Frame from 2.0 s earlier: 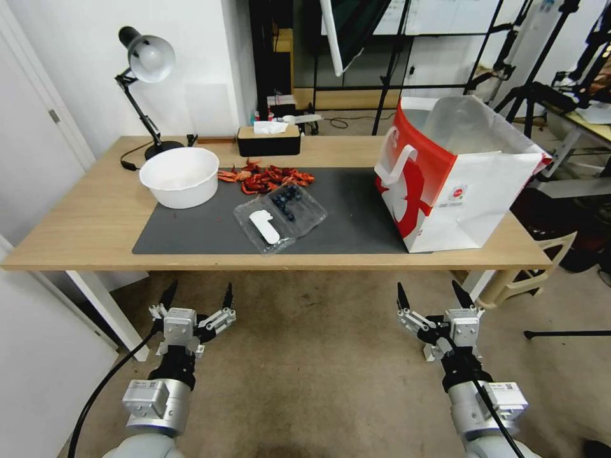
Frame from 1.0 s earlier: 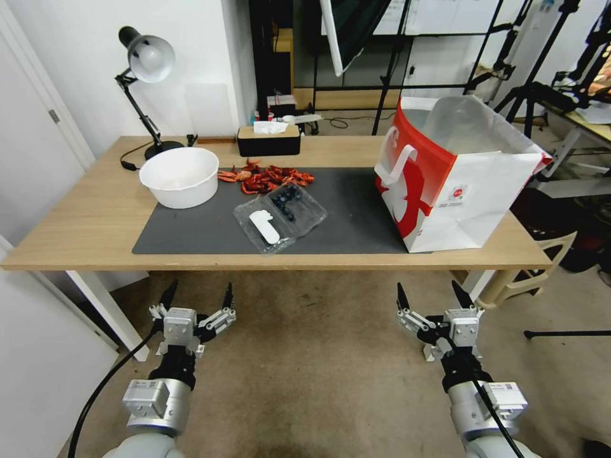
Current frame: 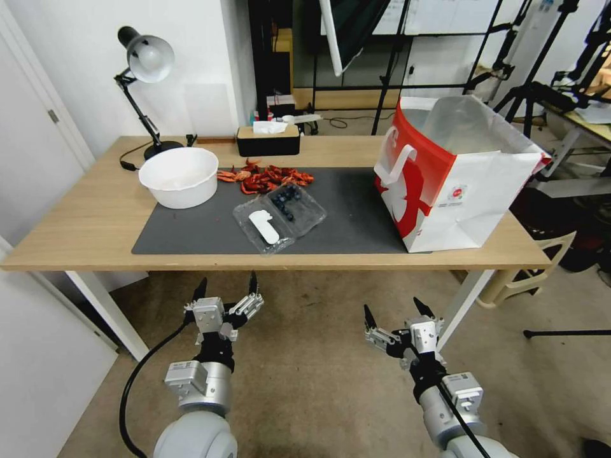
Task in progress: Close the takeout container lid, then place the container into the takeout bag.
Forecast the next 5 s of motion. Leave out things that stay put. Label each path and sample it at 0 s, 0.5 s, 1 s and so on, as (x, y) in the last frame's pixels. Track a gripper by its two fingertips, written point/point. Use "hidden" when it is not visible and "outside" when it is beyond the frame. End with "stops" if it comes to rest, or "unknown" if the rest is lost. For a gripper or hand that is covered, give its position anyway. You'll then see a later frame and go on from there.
robot's left gripper: (207, 278)/(253, 271) (209, 280)/(255, 275) (204, 282)/(250, 278) (199, 283)/(245, 279) (198, 288)/(243, 282) (195, 289)/(241, 282) (191, 289)/(237, 282) (189, 289)/(235, 282) (186, 291)/(232, 283) (185, 293)/(231, 285) (184, 296)/(230, 287)
robot's right gripper: (411, 299)/(364, 307) (415, 283)/(370, 283) (395, 258)/(366, 244) (349, 246)/(324, 230) (313, 240)/(286, 223) (301, 240)/(273, 225) (296, 242)/(267, 228) (292, 239)/(263, 225) (286, 237)/(257, 224) (277, 228)/(245, 218) (265, 234)/(232, 227)

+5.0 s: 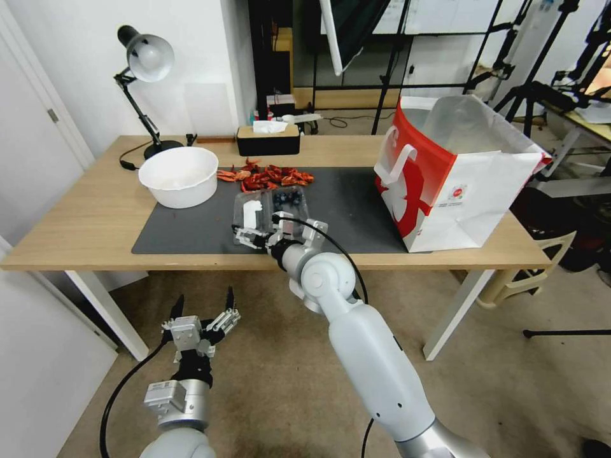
robot's left gripper: (184, 296)/(230, 287) (184, 298)/(230, 289) (181, 297)/(228, 288) (183, 295)/(229, 287) (192, 292)/(238, 285) (199, 291)/(242, 282) (238, 257)/(258, 230) (254, 247)/(268, 216) (251, 248)/(264, 218) (250, 244)/(263, 214) (250, 241)/(262, 211)
robot's right gripper: (265, 234)/(232, 227) (256, 237)/(223, 232) (244, 238)/(209, 233) (321, 223)/(283, 227) (412, 237)/(368, 247) (421, 266)/(376, 271) (409, 275)/(365, 280) (409, 271)/(365, 277) stops

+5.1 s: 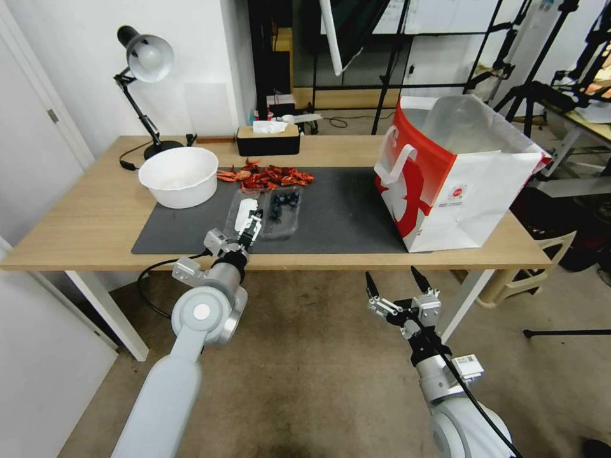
clear plastic takeout container: (264, 213) (265, 209) (266, 206) (268, 204) (279, 207) (289, 208) stops
robot's left gripper: (250, 241)/(262, 211) (249, 240)/(261, 211) (246, 234)/(256, 204) (239, 210)/(260, 195) (258, 204)/(282, 198) (284, 208)/(303, 207) (293, 209)/(300, 208) (300, 212)/(300, 212) (296, 221)/(296, 221) (292, 226)/(292, 226) (290, 225)/(290, 225)
robot's right gripper: (411, 268)/(367, 274) (411, 270)/(367, 276) (410, 271)/(367, 277) (403, 269)/(360, 276) (403, 269)/(360, 276) (403, 269)/(360, 277) (398, 270)/(354, 278) (397, 270)/(354, 278) (394, 269)/(351, 277) (391, 245)/(356, 239) (354, 221)/(328, 206)

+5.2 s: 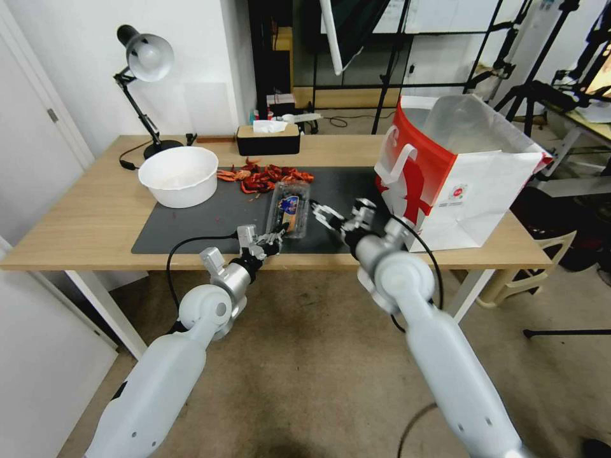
clear plastic takeout container: (289, 210) (292, 212) (294, 213) (295, 214) (296, 215) (299, 211) (305, 199) (303, 176) (355, 106) hidden hidden
robot's left gripper: (288, 224)/(289, 224) (287, 222)/(287, 222) (287, 221)/(287, 221) (286, 220)/(286, 220) (284, 218)/(284, 218) (266, 210)/(266, 210) (243, 228)/(249, 229) (189, 253)/(216, 254) (158, 282)/(198, 282) (161, 287)/(201, 286) (165, 284)/(204, 283)
robot's right gripper: (339, 217)/(313, 202) (320, 212)/(290, 199) (316, 223)/(285, 209) (308, 222)/(287, 212) (301, 223)/(295, 220) (302, 216)/(302, 216) (311, 199)/(311, 199) (312, 168)/(312, 168) (378, 100)/(378, 100) (495, 76)/(495, 76) (483, 124)/(473, 116)

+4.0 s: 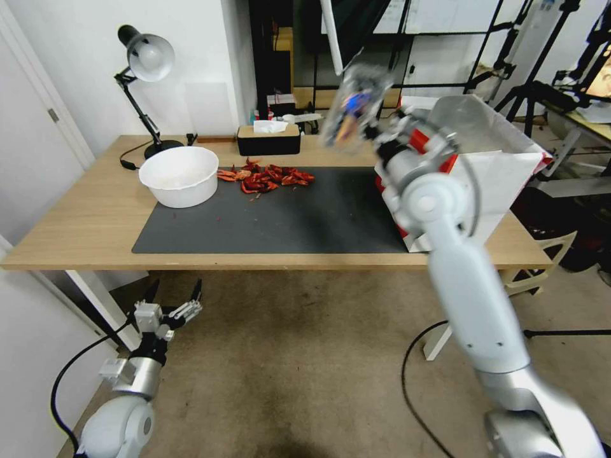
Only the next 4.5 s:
robot's left gripper: (158, 282)/(198, 282) (161, 287)/(201, 286) (165, 284)/(204, 283) (164, 281)/(203, 281) (159, 281)/(200, 279) (163, 278)/(204, 277) (171, 282)/(212, 282) stops
robot's right gripper: (378, 100)/(378, 100) (495, 76)/(495, 76) (483, 124)/(473, 116) (483, 126)/(451, 105) (434, 135)/(391, 139) (436, 209)/(392, 216) (444, 266)/(399, 268) (441, 275)/(398, 274) stops

